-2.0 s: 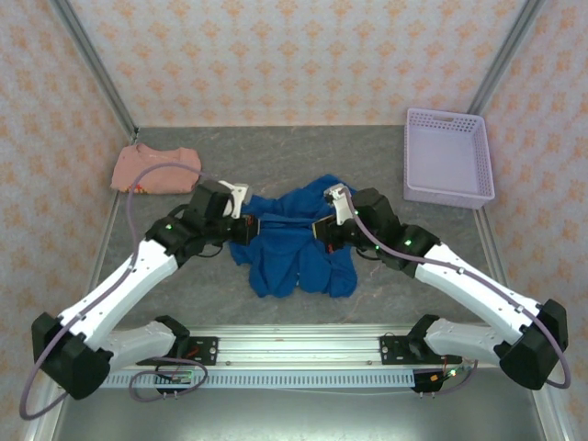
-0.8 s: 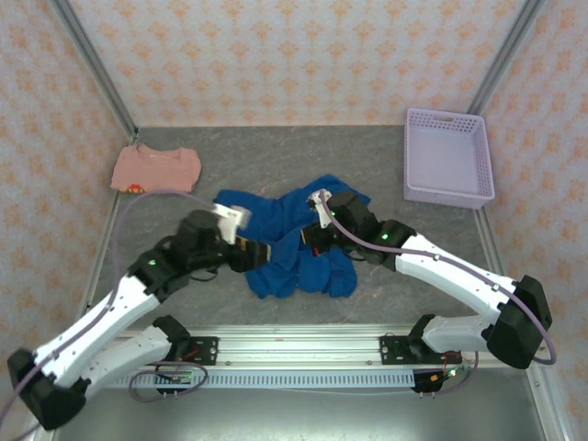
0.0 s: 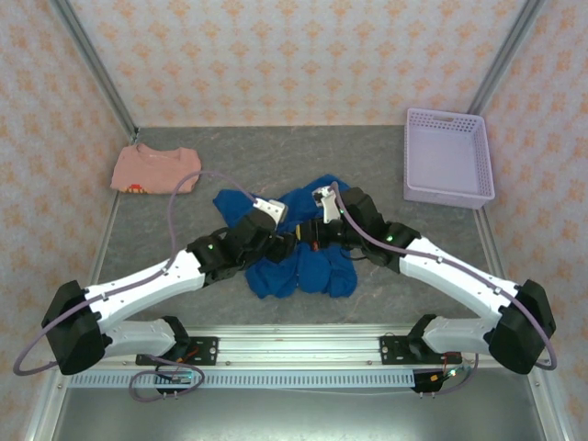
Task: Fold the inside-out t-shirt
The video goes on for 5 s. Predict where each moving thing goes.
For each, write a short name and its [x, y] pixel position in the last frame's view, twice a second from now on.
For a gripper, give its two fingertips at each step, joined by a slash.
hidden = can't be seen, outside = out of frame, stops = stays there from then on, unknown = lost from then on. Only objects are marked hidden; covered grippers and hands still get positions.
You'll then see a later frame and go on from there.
robot's left gripper: [273, 229]/[291, 236] [261, 223]/[263, 223] [282, 245]/[282, 245] [292, 246]/[292, 246] [291, 240]/[291, 240] [291, 240]/[291, 240] [283, 235]/[288, 236] [264, 234]/[279, 240] [266, 228]/[281, 240] [280, 230]/[288, 240] [267, 224]/[267, 224]
robot's right gripper: [298, 229]/[298, 229] [302, 228]/[302, 228] [308, 231]/[308, 231] [307, 237]/[314, 234] [297, 253]/[303, 246] [290, 252]/[293, 248] [293, 249]/[293, 249] [288, 230]/[288, 230] [287, 236]/[288, 236] [288, 237]/[288, 237] [314, 215]/[327, 213]

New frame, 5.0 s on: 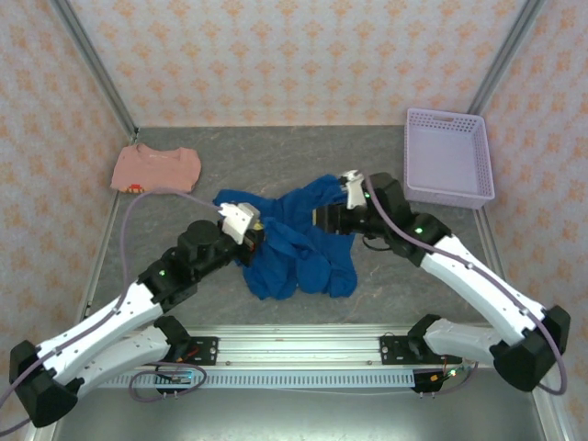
blue panda t-shirt: [294, 235] [289, 237] [277, 225] [280, 212] [280, 228] stops
robot's left gripper: [266, 223]/[266, 223] [220, 217]/[220, 217] [186, 199]/[186, 199] [178, 159]/[178, 159] [212, 195]/[212, 195] stops
robot's right gripper: [315, 214]/[329, 212] [329, 228]/[349, 228] [348, 217]/[349, 217] [379, 176]/[380, 176] [353, 210]/[370, 209] [335, 241]/[351, 239] [343, 241]/[350, 241] [357, 230]/[358, 230] [365, 232]/[370, 232] [362, 242]/[373, 242] [357, 244]/[370, 243]

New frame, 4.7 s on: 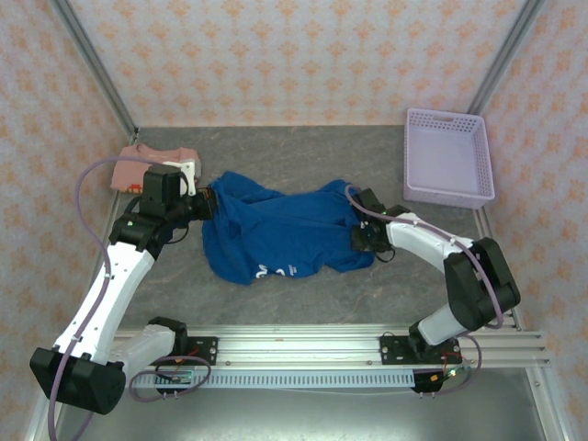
blue panda t-shirt: [283, 230] [283, 230] [283, 222] [271, 182] [262, 156] [277, 196] [266, 208] [263, 215] stops
robot's left gripper: [213, 196]/[213, 196] [213, 196]/[213, 196] [212, 196]/[212, 196] [132, 129]/[132, 129] [6, 100]/[6, 100] [116, 57]/[116, 57] [178, 102]/[203, 99] [176, 174]/[203, 161] [201, 250]/[226, 237] [202, 243]/[227, 230] [223, 274]/[248, 269]
robot's right gripper: [358, 243]/[371, 244] [361, 245]/[374, 244] [375, 238]/[375, 238] [422, 120]/[422, 120] [501, 103]/[501, 103] [446, 78]/[446, 78] [361, 120]/[374, 123] [349, 209]/[365, 211] [361, 270]/[378, 274] [373, 277]/[376, 278] [382, 250]/[382, 250]

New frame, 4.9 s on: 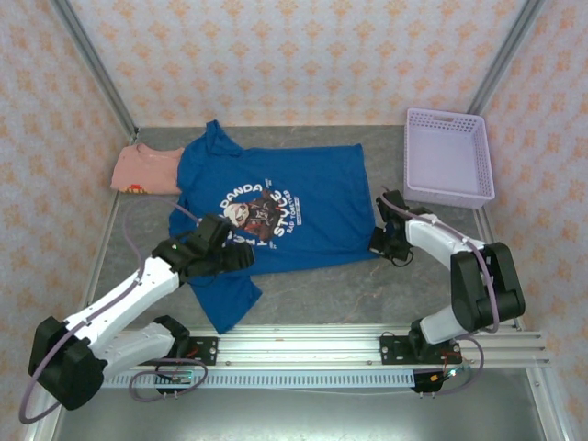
blue panda t-shirt: [266, 213] [266, 213] [266, 213] [266, 200] [266, 167] [264, 177] [277, 201] [278, 209] [276, 212] [281, 212] [285, 213]
robot's left gripper: [220, 262]/[246, 256] [209, 314]/[234, 310] [216, 321]/[230, 318] [225, 307]/[225, 307] [154, 169]/[154, 169] [29, 116]/[29, 116] [106, 67]/[106, 67] [192, 112]/[215, 109] [191, 156]/[217, 145] [213, 236]/[237, 226] [222, 229]/[246, 222]
robot's right gripper: [381, 254]/[381, 254] [379, 250]/[380, 250] [377, 251]/[377, 251] [378, 249]/[378, 249] [406, 152]/[406, 152] [473, 119]/[473, 119] [446, 113]/[446, 113] [360, 127]/[373, 131] [343, 185]/[358, 187] [366, 222]/[376, 226] [375, 227]/[388, 233]

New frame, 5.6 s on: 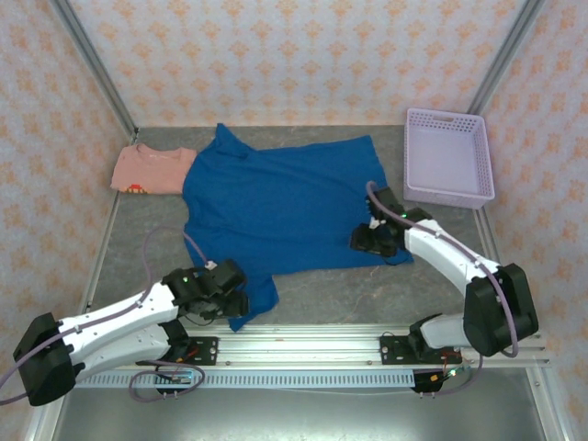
robot's left gripper: [223, 309]/[242, 307] [231, 320]/[245, 319] [234, 319]/[248, 319] [231, 279]/[242, 274] [242, 269]/[251, 265] [243, 265]/[252, 262] [243, 264]/[252, 261] [242, 262]/[254, 259] [227, 247]/[249, 241] [225, 293]/[234, 290] [229, 312]/[237, 310]
robot's right gripper: [356, 245]/[372, 248] [330, 256]/[344, 258] [311, 265]/[325, 265] [262, 314]/[270, 299] [241, 334]/[243, 321] [247, 331]/[247, 331] [255, 330]/[255, 329] [266, 314]/[270, 305] [272, 294]/[282, 289] [280, 284]/[280, 284] [283, 280]/[283, 280]

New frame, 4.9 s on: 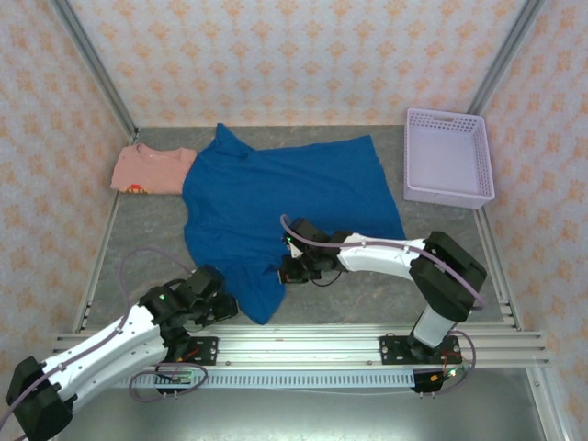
robot's left gripper: [227, 312]/[234, 309] [236, 306]/[243, 305] [236, 306]/[246, 304] [233, 296]/[248, 293] [242, 285]/[258, 287] [249, 280]/[272, 289] [245, 282]/[255, 286] [232, 286]/[233, 286] [252, 296]/[267, 302] [246, 295]/[247, 295] [229, 295]/[233, 295]
robot's right gripper: [283, 279]/[283, 279] [284, 289]/[284, 289] [282, 293]/[282, 293] [276, 279]/[276, 279] [267, 263]/[267, 263] [263, 262]/[263, 262] [262, 256]/[262, 257] [263, 257]/[263, 257] [264, 257]/[264, 257] stops

